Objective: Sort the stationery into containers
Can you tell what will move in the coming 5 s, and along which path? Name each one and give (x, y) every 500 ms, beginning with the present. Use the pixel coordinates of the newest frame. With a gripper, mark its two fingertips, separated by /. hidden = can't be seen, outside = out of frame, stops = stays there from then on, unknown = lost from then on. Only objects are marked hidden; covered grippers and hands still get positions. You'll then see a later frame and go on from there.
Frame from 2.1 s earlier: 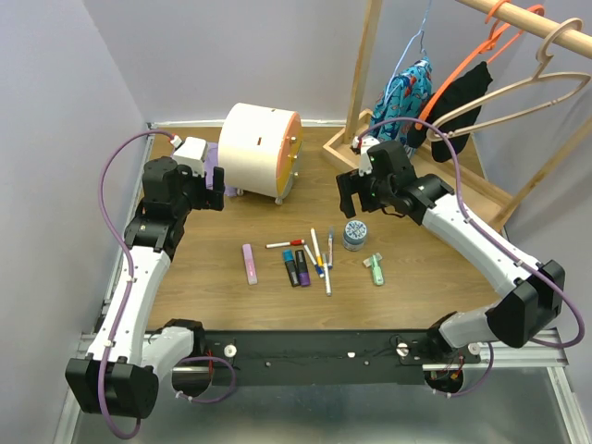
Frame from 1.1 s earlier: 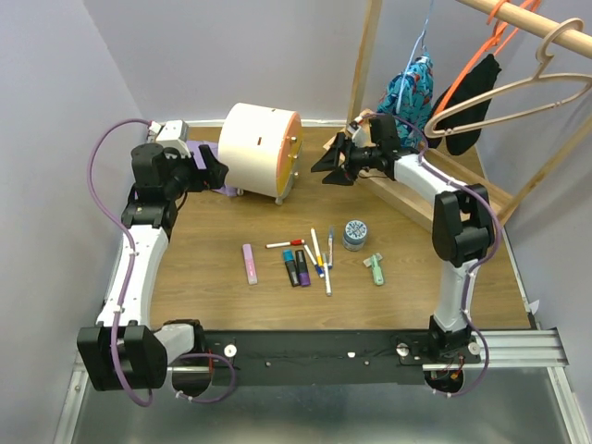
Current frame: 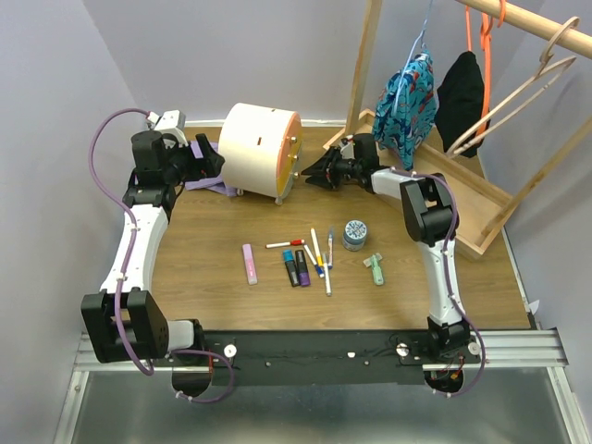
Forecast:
black garment: (461, 105) (461, 108) (462, 111) (447, 112) (451, 110) (447, 111) (458, 108) (447, 111) (453, 110) stops
wooden hanger: (514, 94) (521, 98) (527, 102) (527, 103) (526, 102) (519, 96) (513, 96) stops
robot's left gripper: (194, 161)/(222, 158) (196, 163)/(223, 160) (197, 164)/(223, 162) (197, 165)/(223, 162) (206, 162)/(230, 161) stops
robot's right gripper: (302, 174)/(305, 181) (300, 172)/(303, 179) (289, 177)/(292, 182) (288, 179)/(290, 185) (289, 176)/(292, 181) (296, 168)/(298, 173) (295, 170)/(298, 175) (294, 170)/(296, 174) (289, 172)/(291, 176) stops

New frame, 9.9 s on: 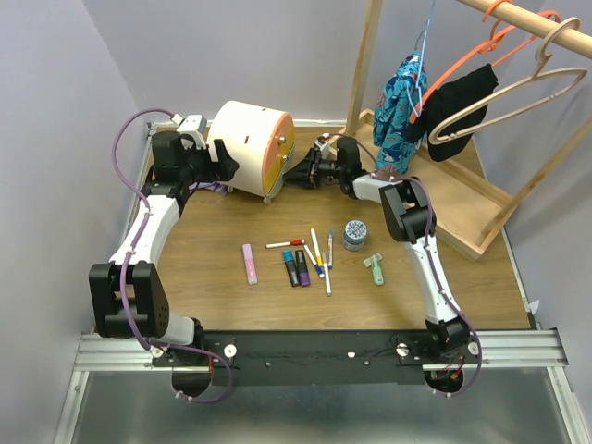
cream round drawer organizer: (252, 149) (252, 149) (254, 150) (257, 150) (261, 151) stops
grey-green drawer: (280, 175) (280, 175) (287, 174) (293, 174) (298, 174) stops
blue patterned garment: (399, 113) (399, 113) (400, 114) (400, 114) (400, 114) (401, 114) (393, 118) (385, 123) (401, 116) (403, 111) (395, 122)
robot's left gripper: (212, 163)/(238, 164) (213, 164)/(238, 165) (213, 162)/(238, 163) (218, 160)/(243, 162) (218, 159)/(243, 161) (217, 163)/(243, 165) (215, 168)/(241, 171) (211, 178)/(239, 182) (213, 211)/(238, 211) (194, 193)/(222, 195) (190, 199)/(219, 202)
robot's right gripper: (285, 176)/(287, 180) (287, 178)/(288, 180) (296, 182)/(297, 185) (312, 178)/(313, 180) (315, 183)/(316, 188) (318, 189)/(322, 195) (325, 206)/(332, 210) (315, 218)/(325, 215) (356, 227)/(368, 223) (390, 223)/(403, 222) (377, 247)/(387, 243)

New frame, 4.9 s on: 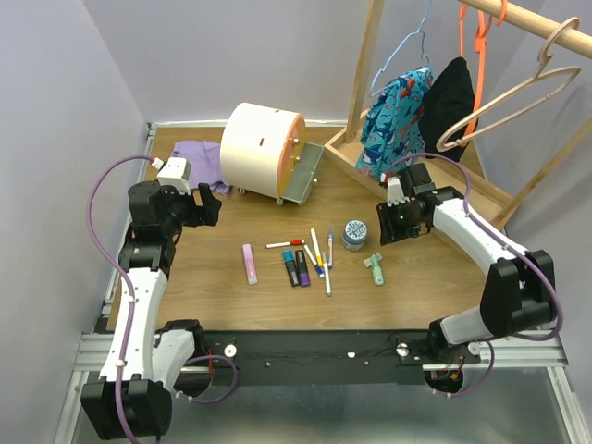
mint green highlighter: (376, 271) (376, 271) (376, 268) (366, 255) (355, 241) (335, 215) (315, 189) (300, 169) (300, 176) (297, 181) (297, 181)
blue patterned garment: (394, 123) (397, 117) (399, 113) stops
wooden hanger: (512, 95) (517, 95) (521, 96) (524, 99) stops
robot's left gripper: (191, 198)/(219, 201) (185, 201)/(215, 204) (181, 200)/(212, 203) (177, 199)/(208, 201) (174, 187)/(206, 190) (174, 167)/(207, 172) (171, 169)/(203, 174) (168, 171)/(200, 175) (169, 175)/(201, 178) (175, 178)/(205, 182) (186, 186)/(215, 192)
robot's right gripper: (382, 242)/(392, 239) (364, 259)/(376, 254) (366, 261)/(378, 257) (371, 260)/(376, 259) (360, 241)/(364, 240) (317, 176)/(321, 175) (298, 151)/(301, 152) (299, 155)/(302, 156) (298, 163)/(306, 166) (338, 181)/(344, 173) (383, 258)/(378, 245)

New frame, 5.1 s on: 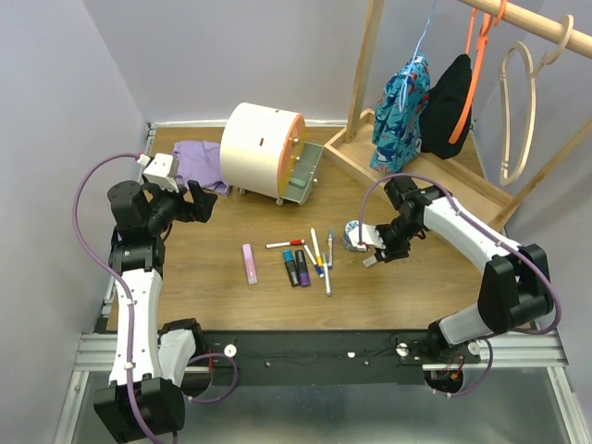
small beige eraser: (373, 260) (373, 260) (372, 261) (364, 243) (314, 186) (313, 185) (312, 185) (311, 185) stops
blue patterned garment: (401, 113) (401, 114) (403, 117) (401, 113) (409, 92) (412, 98) (415, 103) (419, 108) (422, 113) (425, 118) (429, 123)
black garment: (447, 109) (450, 110) (447, 109) (450, 110) (447, 109) (452, 110) (457, 111) (462, 113) (467, 114) (472, 115) (477, 116)
robot's left gripper: (187, 187)/(215, 194) (187, 187)/(215, 194) (186, 188)/(214, 194) (186, 186)/(214, 193) (183, 175)/(212, 180) (184, 177)/(212, 183) (184, 181)/(213, 186) stops
robot's right gripper: (385, 260)/(379, 248) (378, 258)/(372, 247) (378, 265)/(372, 256) (369, 245)/(367, 242) (318, 191)/(320, 190) (307, 167)/(308, 168) (310, 169)/(312, 170) (304, 167)/(312, 171) (313, 189)/(322, 192) (299, 226)/(309, 224) (307, 117)/(321, 116)

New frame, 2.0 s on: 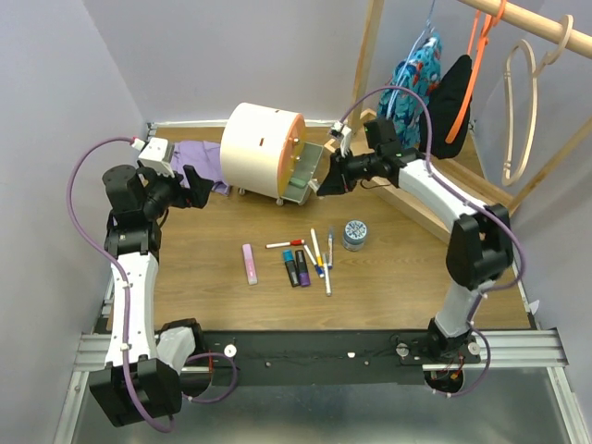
small beige eraser: (314, 186) (313, 185) (312, 185) (311, 185) (309, 184) (308, 184) (307, 183) (305, 183) stops
blue patterned garment: (409, 92) (412, 98) (415, 103) (419, 108) (422, 113) (425, 118) (429, 123) (432, 129) (435, 134) (439, 139) (442, 144)
black garment: (447, 109) (452, 110) (457, 111) (462, 113) (467, 114) (472, 115) (477, 116) (482, 117) (488, 118) (493, 119) (498, 120)
wooden hanger: (525, 103) (527, 102) (528, 102) (529, 102) (530, 101) (531, 101) (532, 100) (533, 100) stops
robot's left gripper: (183, 175)/(212, 180) (184, 177)/(212, 183) (184, 181)/(213, 186) (184, 183)/(213, 188) (185, 185)/(213, 190) (185, 186)/(214, 192) (187, 183)/(215, 189) (189, 186)/(216, 191) (190, 188)/(217, 192) stops
robot's right gripper: (318, 191)/(320, 190) (307, 167)/(308, 168) (310, 169)/(312, 170) (304, 167)/(312, 171) (313, 189)/(322, 192) (299, 226)/(309, 224) (307, 117)/(321, 116) (355, 82)/(366, 86) (372, 57)/(382, 63) (398, 61)/(398, 61) (420, 73)/(420, 73)

